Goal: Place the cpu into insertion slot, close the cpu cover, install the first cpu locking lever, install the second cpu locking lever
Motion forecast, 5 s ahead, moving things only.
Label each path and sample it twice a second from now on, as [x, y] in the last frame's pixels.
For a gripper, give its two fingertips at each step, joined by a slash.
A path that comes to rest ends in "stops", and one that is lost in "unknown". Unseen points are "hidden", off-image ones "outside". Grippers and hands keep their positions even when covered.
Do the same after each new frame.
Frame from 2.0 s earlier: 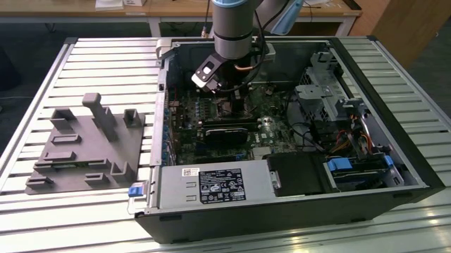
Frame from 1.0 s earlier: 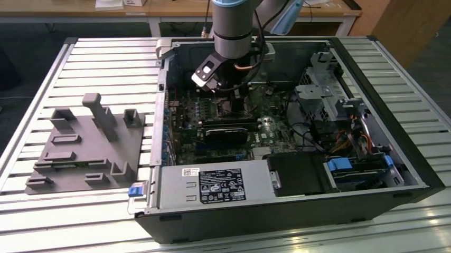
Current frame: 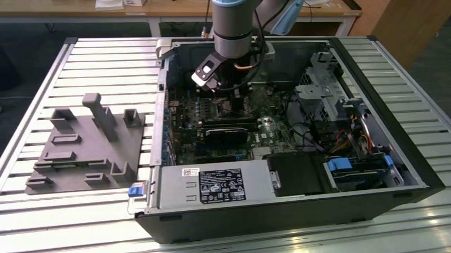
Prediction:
gripper: [235, 117]/[232, 103] [235, 117]/[232, 103] [235, 116]/[232, 102] [235, 114]/[232, 101] [235, 112]/[233, 103] [234, 110]/[233, 106] [234, 108]/[234, 108] stops

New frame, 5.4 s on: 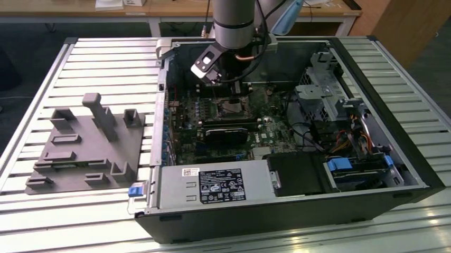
gripper: [234, 106]/[234, 106] [234, 106]/[234, 106] [234, 105]/[234, 105] [234, 104]/[234, 104] [234, 103]/[234, 103] [235, 101]/[235, 100] [235, 97]/[235, 97] [235, 93]/[235, 93] [236, 93]/[236, 93] [236, 95]/[236, 95] [243, 95]/[243, 94]

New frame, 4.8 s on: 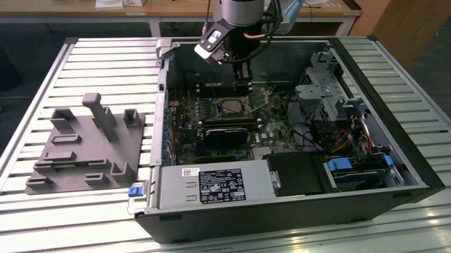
gripper: [240, 95]/[240, 95] [247, 94]/[247, 94] [248, 94]/[248, 94] [249, 95]/[249, 95] [252, 95]/[252, 95] [254, 95]/[254, 95] [257, 95]/[257, 95] [259, 96]/[259, 96] [261, 95]/[261, 95] stops

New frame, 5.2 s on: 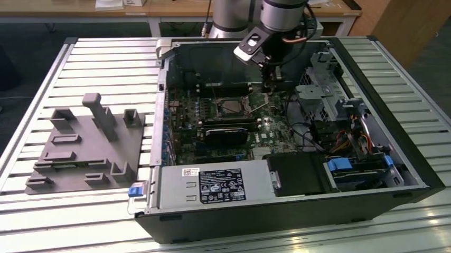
gripper: [264, 95]/[264, 95] [266, 95]/[266, 95] [269, 95]/[269, 95] stops

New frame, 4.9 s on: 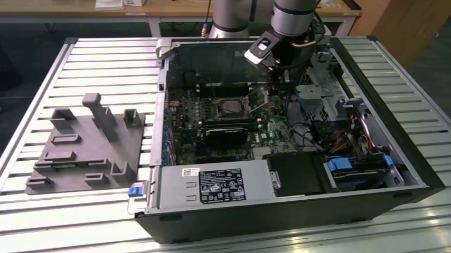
gripper: [272, 97]/[272, 97] [271, 97]/[271, 97] [269, 97]/[269, 97] [268, 97]/[268, 97] [268, 97]/[268, 97] [267, 97]/[267, 97] [267, 97]/[267, 97] [266, 97]/[266, 97] [264, 98]/[264, 97] stops

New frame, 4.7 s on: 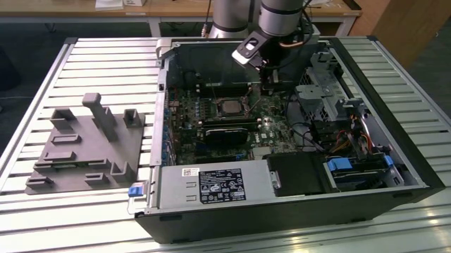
metal CPU socket cover: [253, 96] [252, 96] [251, 96] [251, 96] [250, 95] [249, 95] [248, 94] [247, 94] [245, 95] [239, 100] [233, 105]
gripper: [263, 98]/[263, 98] [262, 98]/[262, 98] [261, 98]/[261, 98] [260, 98]/[260, 98] [258, 98]/[258, 98] [257, 98]/[257, 98] [256, 98]/[256, 98] [254, 98]/[254, 98] stops

